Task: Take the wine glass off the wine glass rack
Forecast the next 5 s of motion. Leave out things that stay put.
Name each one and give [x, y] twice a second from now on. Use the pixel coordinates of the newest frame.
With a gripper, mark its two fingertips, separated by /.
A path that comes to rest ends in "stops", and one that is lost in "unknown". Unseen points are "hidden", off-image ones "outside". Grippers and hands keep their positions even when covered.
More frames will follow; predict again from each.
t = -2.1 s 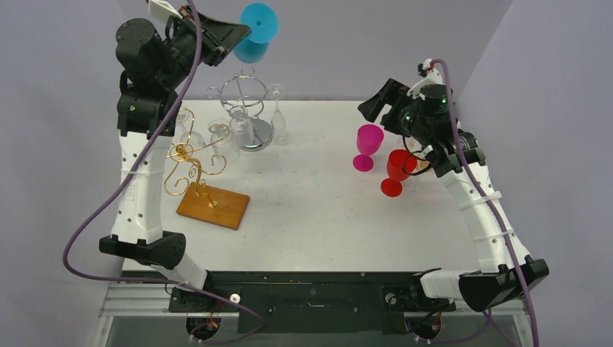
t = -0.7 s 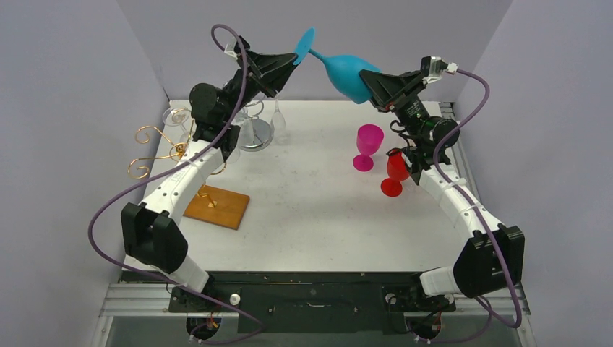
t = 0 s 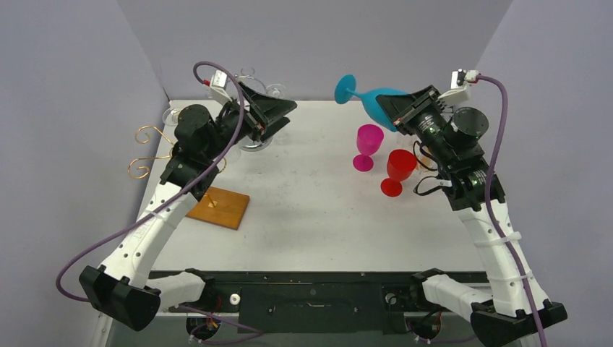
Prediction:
blue plastic wine glass: [375, 103] [365, 155] [362, 170] [364, 175] stops
robot's left gripper: [289, 118]/[295, 103] [260, 142]/[283, 138] [254, 144]/[279, 142] [248, 144]/[274, 141] [240, 141]/[266, 137] [208, 126]/[237, 118] [154, 124]/[177, 107] [163, 128]/[173, 114] [167, 131]/[173, 120] [169, 125]/[171, 119] [169, 122]/[170, 120]
robot's right gripper: [377, 96]/[377, 96] [354, 150]/[354, 150] [349, 166]/[349, 166] [350, 172]/[350, 172] [344, 171]/[355, 171] [351, 160]/[366, 160] [353, 147]/[371, 148] [348, 142]/[364, 143] [351, 140]/[367, 142] stops

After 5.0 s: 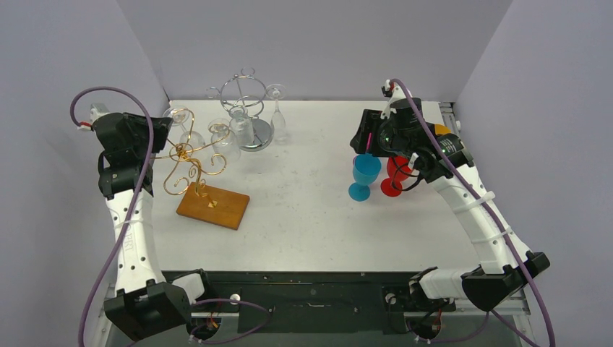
clear long-stemmed wine glass: [190, 135] [178, 137] [183, 133] [188, 128] [192, 128] [196, 128] [188, 126] [178, 124] [169, 121] [169, 98] [190, 56]
robot's left gripper: [169, 122]/[169, 120] [167, 117]/[167, 117] [167, 117]/[167, 117] [168, 109]/[168, 109] [171, 107]/[171, 107] [176, 110]/[176, 110] [174, 117]/[174, 117] [158, 120]/[158, 120] [148, 105]/[148, 105] [149, 77]/[149, 77] [170, 36]/[170, 36]

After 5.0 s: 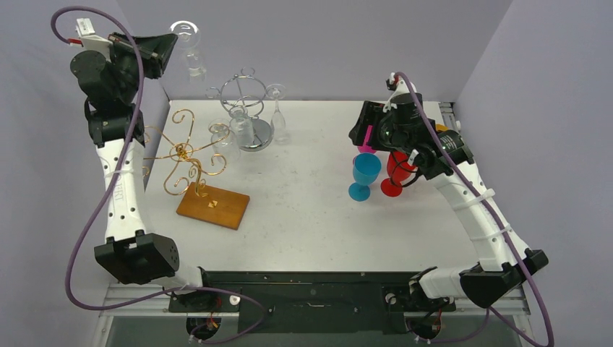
clear long-stemmed wine glass: [192, 54] [232, 46] [296, 69] [308, 71] [316, 72] [323, 73] [337, 85] [361, 93] [351, 102] [335, 130] [333, 147]
robot's left gripper: [173, 34]/[173, 34] [209, 25]/[209, 25] [269, 47]/[269, 47] [283, 44]/[283, 44] [281, 43]/[281, 43] [282, 49]/[282, 49] [295, 69]/[289, 63] [290, 103]/[284, 80] [243, 129]/[263, 117] [213, 133]/[240, 128] [209, 134]/[238, 130]
robot's right gripper: [352, 133]/[371, 136] [341, 107]/[360, 113] [327, 95]/[339, 102] [343, 83]/[342, 87] [341, 84]/[336, 86] [344, 84]/[341, 84] [358, 92]/[358, 92] [373, 95]/[374, 95] [348, 95]/[349, 95] [326, 132]/[327, 132] [324, 143]/[325, 143]

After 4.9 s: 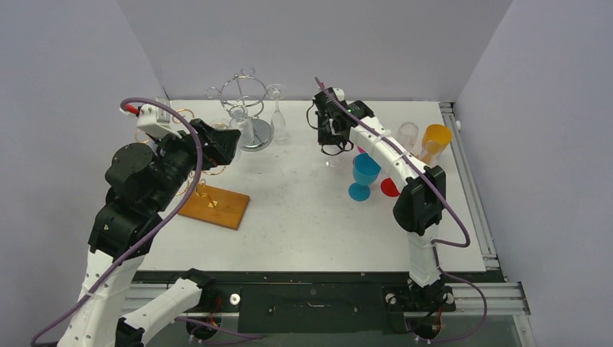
robot's left gripper: [209, 134]/[238, 130] [212, 136]/[241, 132] [214, 136]/[242, 133] [215, 136]/[243, 133] [219, 136]/[247, 131] [204, 136]/[235, 128] [191, 133]/[208, 122] [199, 125]/[206, 118] [205, 126]/[210, 119] [210, 126]/[214, 121] [212, 124]/[213, 122]
robot's right gripper: [324, 142]/[325, 142] [324, 143]/[325, 143] [323, 146]/[324, 146] [320, 146]/[327, 146] [318, 135]/[330, 135] [322, 126]/[336, 127] [310, 107]/[323, 111] [295, 109]/[307, 113] stops

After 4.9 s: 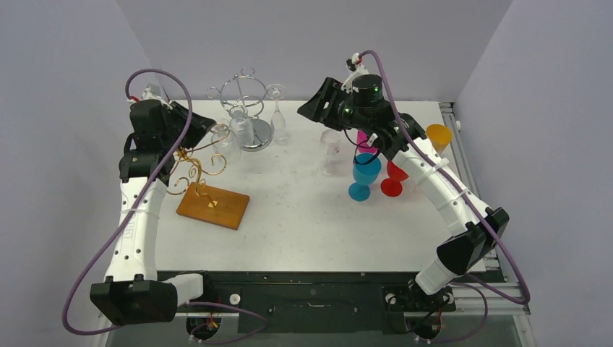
clear short-stemmed goblet: [224, 143] [218, 144] [216, 143] [220, 142] [222, 142] [220, 144] [216, 142] [211, 139] [207, 135] [207, 131] [208, 128]
robot's left gripper: [212, 124]/[213, 122] [212, 121]/[212, 120] [213, 119]/[213, 119] [217, 118]/[217, 118] [217, 119]/[217, 119] [214, 123]/[214, 123] [207, 127]/[207, 127] [202, 123]/[202, 123] [197, 116]/[197, 116] [196, 110]/[196, 110] [196, 109]/[196, 109]

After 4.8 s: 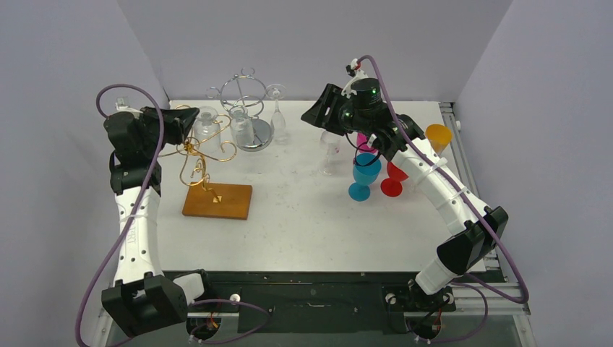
clear short-stemmed goblet: [208, 128] [208, 128] [208, 128] [208, 127] [207, 120] [207, 112] [211, 103] [228, 95] [254, 88] [281, 82] [303, 90]
robot's left gripper: [196, 109]/[196, 109] [197, 109]/[197, 109] [197, 109]/[197, 109] [198, 109]/[198, 109] [196, 101]/[196, 101] [195, 93]/[195, 93] [202, 86]/[202, 86] [210, 69]/[210, 69] [228, 58]/[228, 58] [268, 57]/[268, 57] [292, 66]/[292, 66]

